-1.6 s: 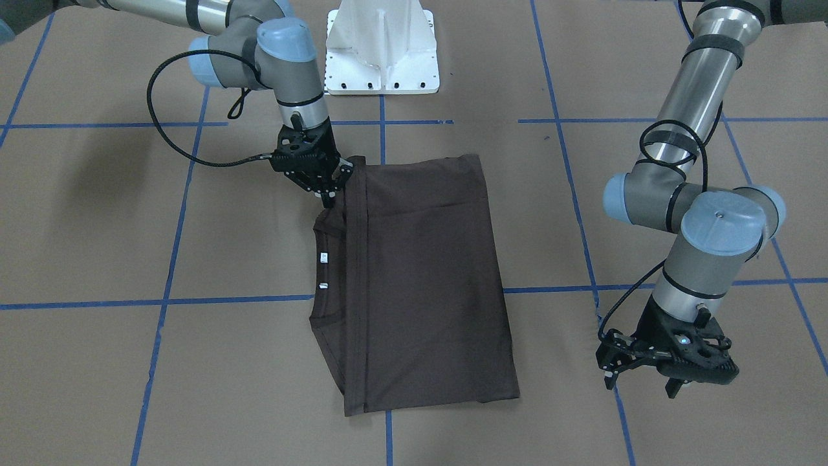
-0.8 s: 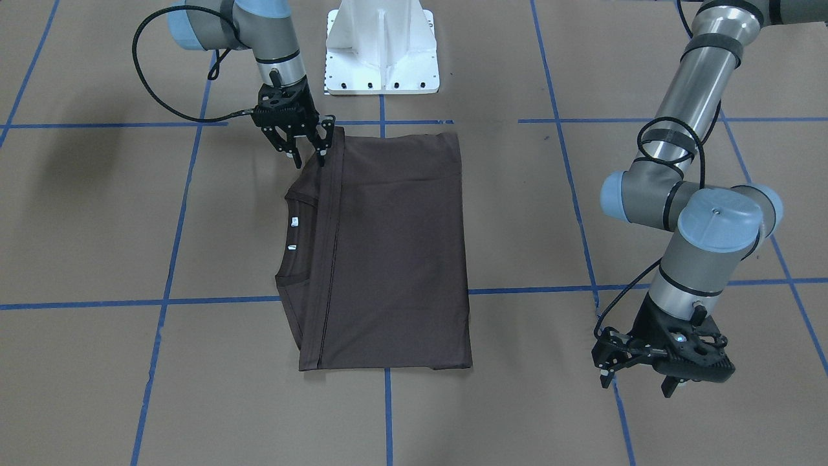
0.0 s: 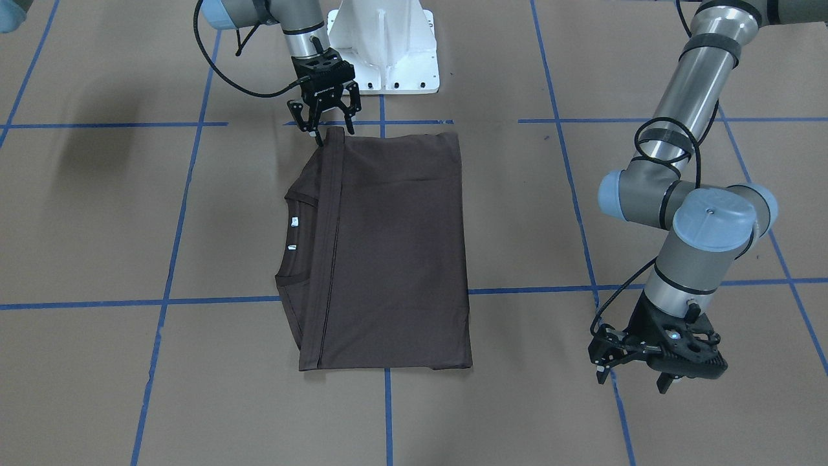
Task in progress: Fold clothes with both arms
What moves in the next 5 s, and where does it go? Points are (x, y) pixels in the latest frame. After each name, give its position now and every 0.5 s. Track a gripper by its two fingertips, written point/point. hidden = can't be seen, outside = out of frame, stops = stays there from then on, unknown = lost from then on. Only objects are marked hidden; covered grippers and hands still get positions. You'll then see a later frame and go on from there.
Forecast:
robot's left gripper: (656, 388)/(601, 379) (657, 386)/(602, 376) (654, 384)/(600, 375) (654, 383)/(600, 373) (650, 381)/(596, 371) (645, 379)/(592, 369) (644, 379)/(591, 368) (640, 378)/(587, 367) (580, 335)/(532, 325) (517, 227)/(476, 217) (481, 154)/(453, 149)
robot's right gripper: (351, 135)/(322, 146) (345, 138)/(330, 145) (349, 132)/(334, 139) (347, 132)/(335, 138) (339, 136)/(338, 137) (306, 139)/(306, 139) (297, 132)/(296, 132) (312, 120)/(291, 125) (307, 125)/(263, 136) (302, 130)/(259, 142) (301, 132)/(257, 143)

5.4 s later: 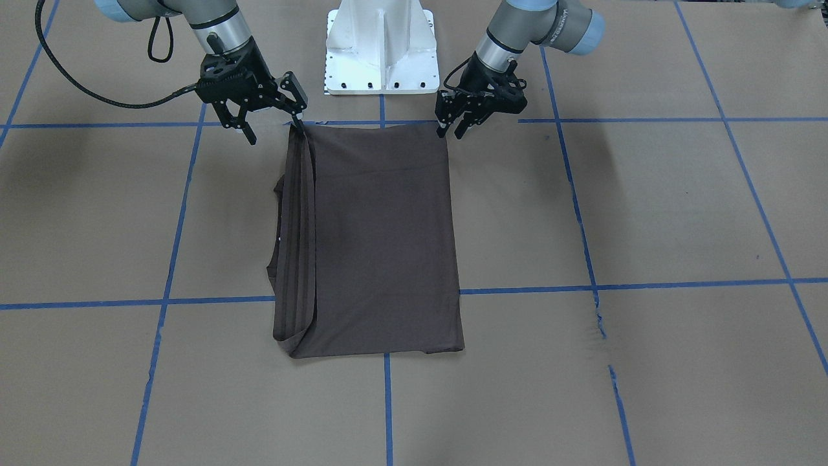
robot's left gripper: (456, 139)/(439, 138) (445, 137)/(429, 136) (448, 137)/(431, 137) (443, 133)/(427, 132) (438, 129)/(424, 128) (430, 127)/(429, 127) stops
robot's right gripper: (301, 133)/(257, 144) (301, 133)/(257, 144) (301, 134)/(257, 144) (300, 134)/(256, 145) (300, 134)/(256, 145) (301, 134)/(258, 144) (327, 143)/(286, 145) (323, 141)/(293, 142) (315, 135)/(304, 136) (311, 141)/(300, 142) (309, 145)/(298, 146)

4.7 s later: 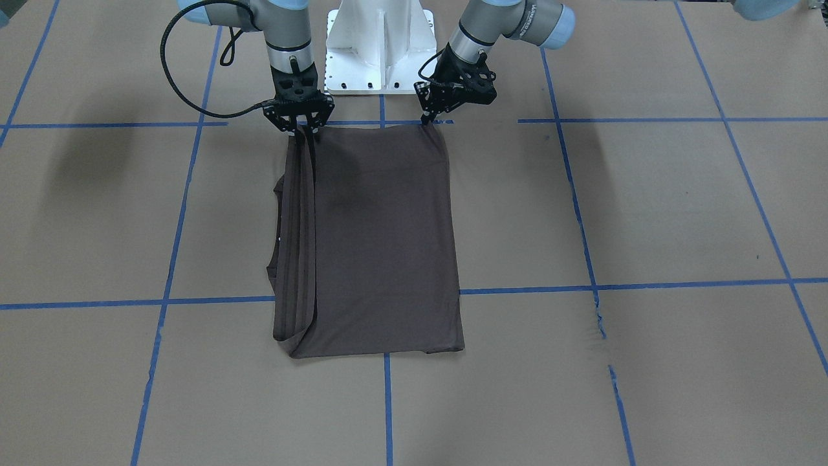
robot's right gripper: (311, 142)/(299, 144) (308, 146)/(299, 147) (299, 148)/(299, 148) (281, 151)/(278, 151) (304, 145)/(272, 146) (325, 140)/(288, 137) (316, 149)/(285, 139) (319, 147)/(289, 134) (323, 145)/(294, 133) (322, 146)/(304, 137) (316, 147)/(314, 146)

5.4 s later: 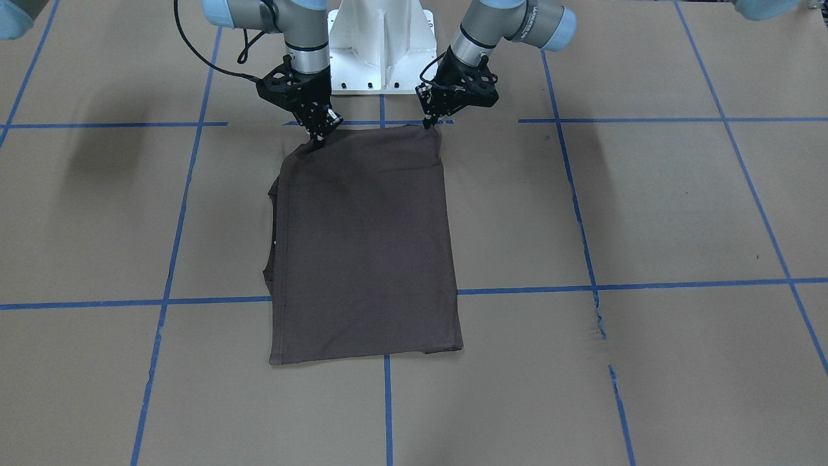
dark brown T-shirt: (364, 245) (369, 217) (374, 189) (377, 186) (379, 206) (379, 215) stops
robot's left gripper: (426, 125)/(425, 125) (431, 70)/(430, 70) (436, 55)/(434, 55) (445, 114)/(443, 114) (449, 179)/(447, 179) (456, 232)/(454, 232) (462, 247)/(460, 247) (471, 240)/(451, 239) (498, 238)/(453, 232) stops
robot's right gripper: (321, 145)/(319, 144) (319, 98)/(317, 97) (311, 81)/(309, 80) (316, 130)/(314, 129) (324, 195)/(322, 194) (332, 232)/(330, 231) (331, 238)/(328, 237) (350, 239)/(319, 228) (369, 220)/(325, 215) (371, 212)/(328, 213) (356, 241)/(311, 240)

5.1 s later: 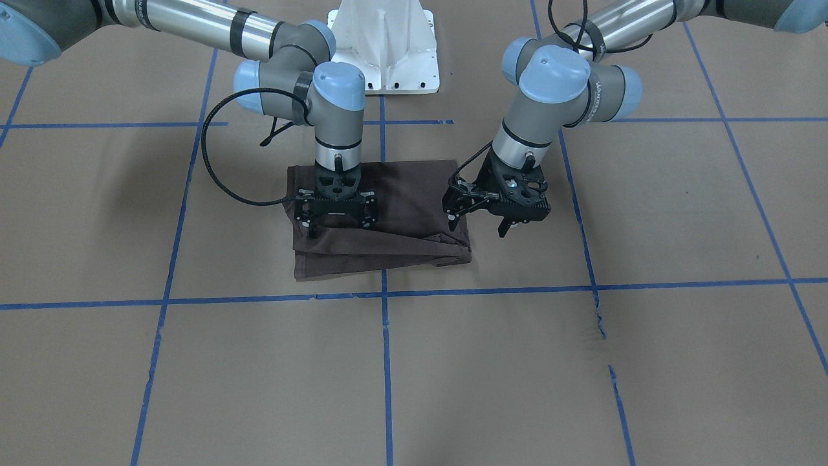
dark brown T-shirt: (379, 217) (369, 237) (358, 257) (353, 267) stops
robot's left gripper: (498, 235)/(452, 229) (497, 234)/(452, 228) (495, 236)/(450, 231) (478, 263)/(433, 264) (484, 301)/(439, 306) (549, 333)/(501, 336) (598, 317)/(543, 312) (781, 249)/(710, 236) outside outside outside
robot's right gripper: (352, 250)/(307, 248) (316, 319)/(267, 313) (308, 341)/(253, 335) (296, 337)/(238, 335) (289, 335)/(232, 334) (285, 334)/(228, 332) (224, 322)/(164, 326) (19, 271)/outside outside outside outside

